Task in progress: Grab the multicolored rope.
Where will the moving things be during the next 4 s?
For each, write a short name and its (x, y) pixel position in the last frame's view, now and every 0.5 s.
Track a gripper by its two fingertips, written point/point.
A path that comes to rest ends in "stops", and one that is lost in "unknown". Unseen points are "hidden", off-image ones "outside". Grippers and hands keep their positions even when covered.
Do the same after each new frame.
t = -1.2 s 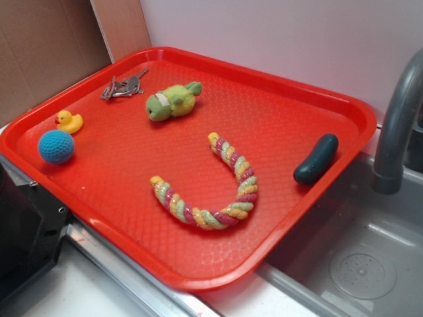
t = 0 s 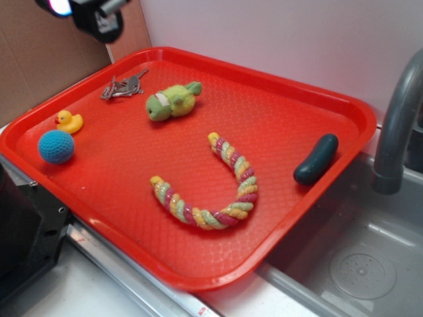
multicolored rope: (214, 192) (214, 192) (214, 192) (214, 192) (214, 192) (214, 192) (205, 195) (193, 199) (184, 202)
robot's right gripper: (81, 26)/(117, 45) (125, 82)/(152, 122) (120, 84)/(150, 119) (169, 119)/(207, 153) (206, 147)/(241, 184) (198, 183)/(227, 224) (192, 211)/(222, 253) (188, 216)/(210, 248) (182, 213)/(196, 232)

